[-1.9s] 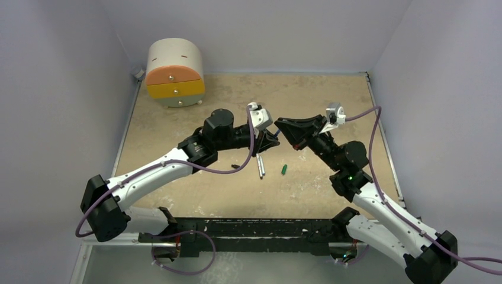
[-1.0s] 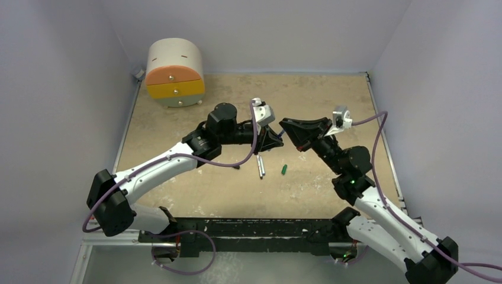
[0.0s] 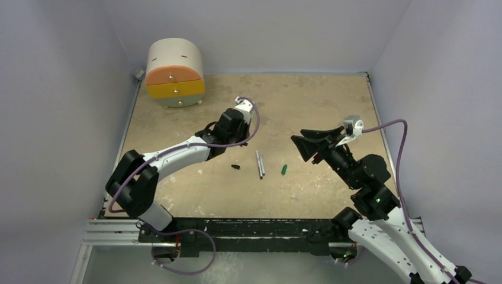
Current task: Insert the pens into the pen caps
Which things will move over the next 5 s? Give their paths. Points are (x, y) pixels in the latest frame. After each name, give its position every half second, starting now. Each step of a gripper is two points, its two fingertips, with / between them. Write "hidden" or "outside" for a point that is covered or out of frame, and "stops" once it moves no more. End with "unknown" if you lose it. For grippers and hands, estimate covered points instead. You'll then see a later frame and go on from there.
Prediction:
blue pen with clear cap: hidden hidden (208, 145) (210, 140) (211, 134) (212, 133) (212, 133) hidden hidden hidden hidden
white pen with black tip: (262, 164) (262, 164) (262, 164) (262, 164) (262, 164) (262, 164) (262, 164) (262, 164) (263, 164) (267, 164) (270, 157)
robot's left gripper: (246, 134)/(248, 134) (217, 144)/(220, 144) (206, 147)/(209, 147) (210, 137)/(212, 137) (207, 135)/(214, 136) (208, 131)/(215, 132) (217, 121)/(224, 122) (219, 128)/(226, 128) (220, 128)/(226, 129) (220, 129)/(226, 130) (227, 134)/(239, 135)
robot's right gripper: (292, 135)/(299, 130) (284, 140)/(292, 135) (284, 139)/(291, 135) (288, 140)/(295, 137) (281, 145)/(290, 142) (268, 149)/(276, 147) (257, 161)/(266, 158) (261, 160)/(265, 159) (261, 162)/(267, 161) (265, 162)/(266, 162) (271, 159)/(271, 159)

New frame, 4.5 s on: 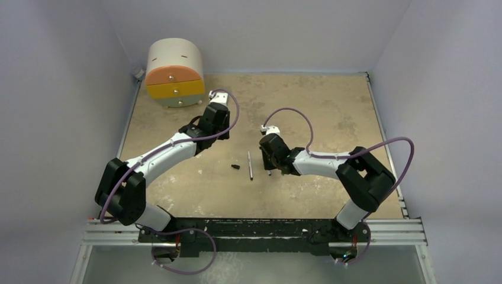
white pen with black tip: (267, 164) (270, 156) (273, 149) (274, 146) (275, 147) (275, 147) (279, 145) (283, 142) (288, 141) (290, 144) (297, 146)
robot's left gripper: (220, 129)/(226, 130) (229, 135)/(242, 136) (254, 120)/(258, 125) (271, 132)/(273, 141) (277, 131)/(278, 136) (278, 135)/(278, 136) (277, 132)/(277, 133) (259, 122)/(267, 125) (218, 149)/(227, 143) (234, 156)/(239, 151) (232, 164)/(236, 159)
robot's right gripper: (265, 162)/(266, 162) (270, 157)/(270, 157) (272, 143)/(272, 143) (273, 140)/(273, 140) (273, 142)/(273, 142) (274, 142)/(274, 142) (271, 144)/(273, 142) (279, 143)/(280, 143) (286, 142)/(286, 142) (287, 145)/(287, 145) (296, 147)/(296, 147)

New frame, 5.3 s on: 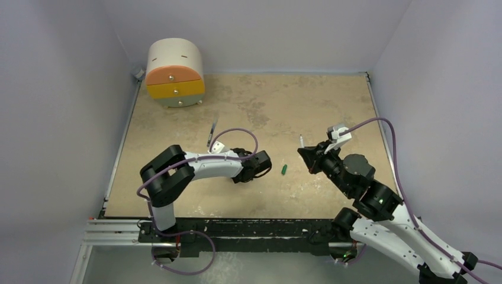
robot's left gripper: (234, 171)/(239, 164) (235, 167)/(239, 161) (234, 164)/(237, 161) (234, 162)/(237, 160) (233, 163)/(236, 162) (244, 162)/(247, 162) (265, 165)/(268, 167) (271, 170)/(273, 173) (265, 160)/(271, 171) (265, 149)/(271, 155) (273, 166)/(274, 166)

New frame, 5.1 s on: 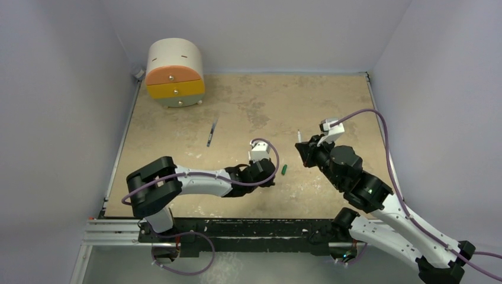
white pen with black tip: (300, 142) (300, 142) (300, 142) (301, 143) (307, 143) (313, 144) (317, 146) (318, 145) (314, 144) (293, 142) (275, 142)
black pen cap: hidden hidden (267, 166) hidden hidden hidden hidden hidden hidden hidden (267, 124)
robot's left gripper: (273, 174)/(274, 174) (266, 171)/(267, 171) (259, 159)/(260, 158) (265, 158)/(272, 155) (259, 163)/(264, 159) (262, 164)/(269, 159) (264, 164)/(269, 160) (266, 162)/(267, 162) (264, 154)/(265, 154) (253, 116)/(254, 115) (264, 119)/(265, 119)
robot's right gripper: (298, 143)/(298, 143) (299, 142)/(299, 142) (299, 142)/(299, 142) (299, 143)/(299, 143) (306, 144)/(306, 144) (309, 146)/(310, 146) (314, 147)/(314, 146) (315, 146)/(315, 146) (312, 146)/(312, 146) (290, 142)/(291, 142) (272, 143)/(272, 143)

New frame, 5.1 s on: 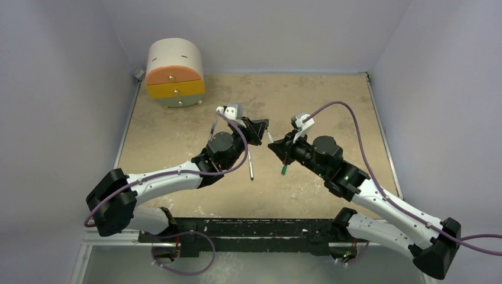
white pen with black tip: (273, 142) (271, 143) (276, 142) (285, 139) (287, 140) (289, 140) (290, 140) (293, 140) (289, 140) (285, 139) (282, 138)
black pen cap: (267, 124) (266, 119) (265, 118) hidden hidden hidden hidden hidden hidden hidden (276, 118)
robot's left gripper: (265, 120)/(266, 120) (264, 113)/(265, 113) (263, 115)/(264, 116) (259, 138)/(261, 138) (263, 154)/(264, 154) (259, 156)/(265, 157) (259, 155)/(265, 157) (262, 156)/(263, 156) (259, 134)/(261, 134) (270, 114)/(271, 114) (275, 113)/(275, 114)
robot's right gripper: (270, 143)/(270, 143) (268, 146)/(268, 146) (271, 142)/(271, 142) (283, 141)/(283, 140) (285, 142)/(285, 142) (287, 141)/(287, 141) (288, 141)/(288, 141) (291, 142)/(291, 141) (296, 141)/(297, 141) (282, 142)/(282, 142) (278, 139)/(278, 139)

